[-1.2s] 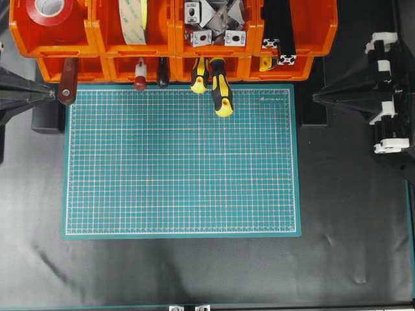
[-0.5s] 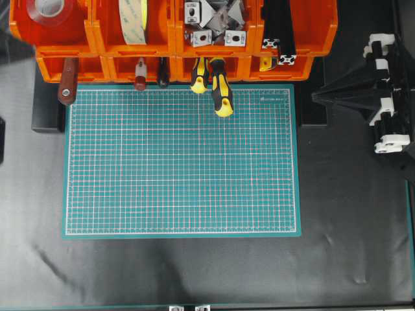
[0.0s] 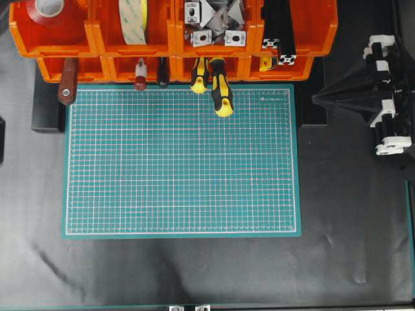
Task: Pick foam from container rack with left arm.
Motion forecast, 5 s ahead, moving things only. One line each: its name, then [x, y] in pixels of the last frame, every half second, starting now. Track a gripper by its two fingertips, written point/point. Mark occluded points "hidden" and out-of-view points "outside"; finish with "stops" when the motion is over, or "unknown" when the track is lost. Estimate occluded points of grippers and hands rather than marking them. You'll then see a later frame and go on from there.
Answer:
foam tape roll: [133, 12] [133, 12] [133, 12] [137, 12] [141, 12] [147, 59] [153, 105] [172, 183] [172, 191] [183, 206] [195, 222]
robot's left gripper: outside outside outside outside outside outside [154, 105]/[152, 114] [175, 210]/[176, 227] [165, 204]/[168, 221] [174, 183]/[173, 235] [176, 177]/[175, 228]
robot's right gripper: [315, 88]/[314, 81] [317, 94]/[315, 86] [319, 107]/[317, 99] [320, 110]/[318, 101] [320, 110]/[318, 102] [322, 109]/[320, 101] [327, 106]/[325, 98] [342, 100]/[340, 92] [346, 99]/[344, 90] stops

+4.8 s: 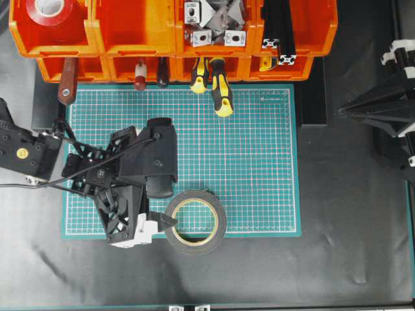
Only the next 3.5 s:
robot's left gripper: [176, 177]/[176, 228] [173, 174]/[171, 227] [109, 150]/[98, 205] [36, 117]/[15, 178] [22, 97]/[3, 157] [23, 90]/[6, 149] [25, 88]/[8, 148] [27, 89]/[10, 149]

